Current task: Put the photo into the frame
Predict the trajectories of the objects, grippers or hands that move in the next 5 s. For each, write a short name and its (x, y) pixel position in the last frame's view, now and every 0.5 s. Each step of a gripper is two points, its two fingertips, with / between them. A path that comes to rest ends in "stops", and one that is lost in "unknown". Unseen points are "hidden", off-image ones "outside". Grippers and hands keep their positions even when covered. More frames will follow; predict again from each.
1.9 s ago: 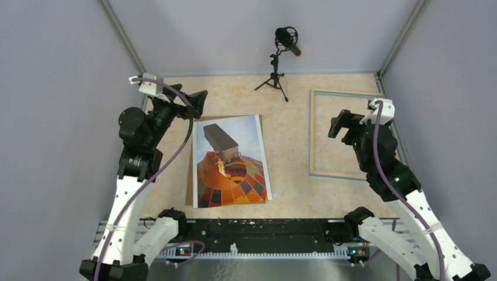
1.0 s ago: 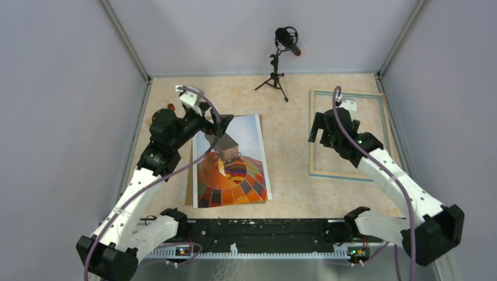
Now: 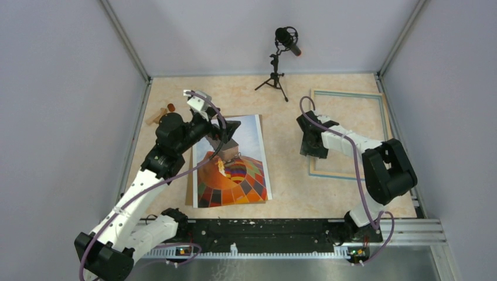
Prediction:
wooden picture frame: (349, 135) (342, 140) (333, 146) stops
robot's left gripper: (221, 110)/(240, 121) (220, 109)/(239, 120) (220, 110)/(239, 121) (220, 111)/(239, 120) (222, 147)/(240, 149) (225, 174)/(242, 172) (223, 178)/(240, 175) (224, 177)/(240, 174) (225, 177)/(240, 174) (227, 178)/(242, 175) (228, 165)/(243, 164)
robot's right gripper: (308, 154)/(319, 156) (302, 159)/(306, 160) (295, 172)/(299, 172) (278, 157)/(301, 157) (265, 144)/(283, 146) (263, 137)/(277, 142) (265, 124)/(278, 130) (260, 128)/(270, 136) (261, 136)/(268, 145) (256, 143)/(258, 147) (262, 145)/(262, 145)

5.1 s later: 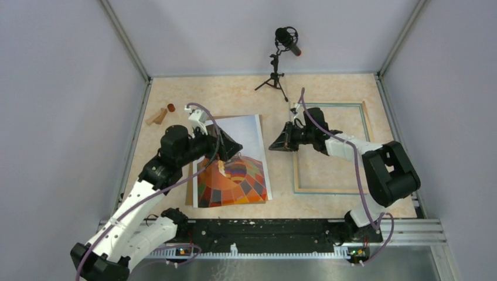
clear pane: (239, 156) (268, 152) (299, 148) (311, 148) (319, 147) (323, 146) (326, 145) (327, 145) stops
robot's left gripper: (225, 142)/(241, 146) (228, 134)/(245, 144) (235, 142)/(253, 156) (237, 151)/(256, 165) (239, 153)/(257, 167) (236, 152)/(256, 166) (233, 150)/(253, 163) stops
robot's right gripper: (270, 147)/(270, 147) (302, 143)/(302, 143) (332, 143)/(332, 143) (345, 150)/(345, 150) (350, 145)/(350, 145) (353, 144)/(353, 144) (355, 142)/(355, 142) (356, 142)/(356, 142) (358, 143)/(358, 143) (358, 142)/(358, 142) (353, 135)/(370, 141)

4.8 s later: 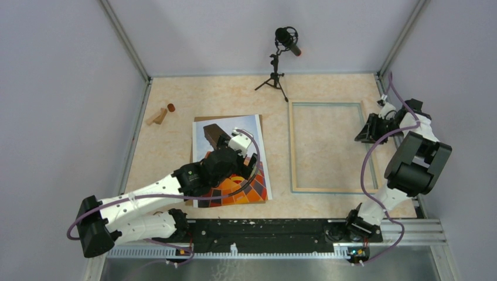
robot's left gripper: (233, 149)/(254, 161) (233, 148)/(253, 161) (226, 142)/(247, 153) (222, 141)/(244, 151) (221, 140)/(243, 151) (221, 140)/(243, 151) (221, 140)/(243, 151) (225, 143)/(246, 153) (258, 167)/(275, 174) (266, 174)/(283, 173) (269, 175)/(285, 174)
robot's right gripper: (356, 140)/(361, 141) (360, 133)/(380, 139) (352, 113)/(369, 124) (320, 96)/(339, 102) (319, 96)/(337, 99) (317, 101)/(335, 103) (317, 106)/(336, 107) (308, 131)/(330, 132) (307, 161)/(328, 169) (320, 186)/(332, 198) (323, 196)/(329, 203)

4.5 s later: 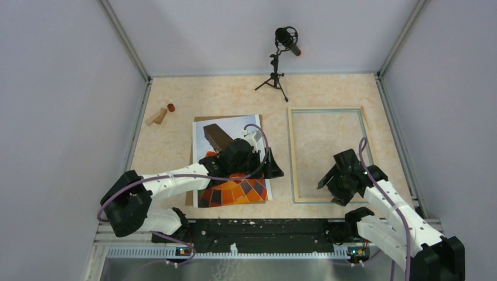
wooden picture frame: (332, 154) (330, 153) (328, 152) (322, 150) (314, 146) (310, 144) stops
clear pane: (332, 154) (330, 153) (328, 152) (322, 150) (314, 146) (310, 144) stops
robot's left gripper: (266, 174)/(283, 173) (269, 176)/(285, 175) (272, 176)/(287, 175) (272, 176)/(287, 174) (273, 176)/(286, 169) (279, 177)/(288, 167) (277, 174)/(286, 166) (275, 179)/(284, 170) (275, 180)/(285, 171) (281, 181)/(288, 171) (297, 181)/(302, 172)
robot's right gripper: (320, 187)/(332, 199) (323, 196)/(329, 204) (324, 198)/(327, 203) (326, 199)/(327, 200) (325, 196)/(325, 197) (322, 187)/(322, 188) (324, 185)/(328, 194) (322, 185)/(326, 194) (325, 191)/(325, 192) stops

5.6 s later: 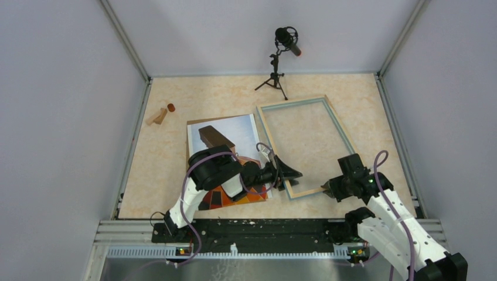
robot's right gripper: (324, 189)/(324, 189) (325, 189)/(325, 190) (324, 190)/(324, 190) (323, 190)/(324, 192) (323, 177)/(335, 196) (325, 177)/(338, 192) (326, 173)/(340, 189) (325, 143)/(346, 155) (303, 99)/(324, 102) (292, 94)/(309, 93) (291, 96)/(308, 95)

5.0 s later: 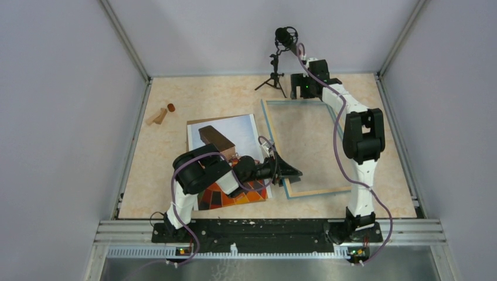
robot's left gripper: (301, 178)/(302, 172) (300, 177)/(302, 172) (300, 177)/(301, 172) (299, 177)/(301, 172) (299, 178)/(300, 173) (297, 177)/(299, 172) (295, 178)/(297, 172) (294, 179)/(297, 171) (294, 174)/(296, 169) (295, 173)/(297, 167) (292, 175)/(294, 163)
robot's right gripper: (291, 97)/(308, 95) (290, 100)/(307, 98) (291, 99)/(309, 97) (290, 99)/(308, 97) (290, 98)/(307, 96) (290, 105)/(307, 103) (290, 110)/(307, 108) (295, 125)/(313, 124) (299, 126)/(319, 127) (301, 133)/(321, 135) (317, 149)/(337, 159)

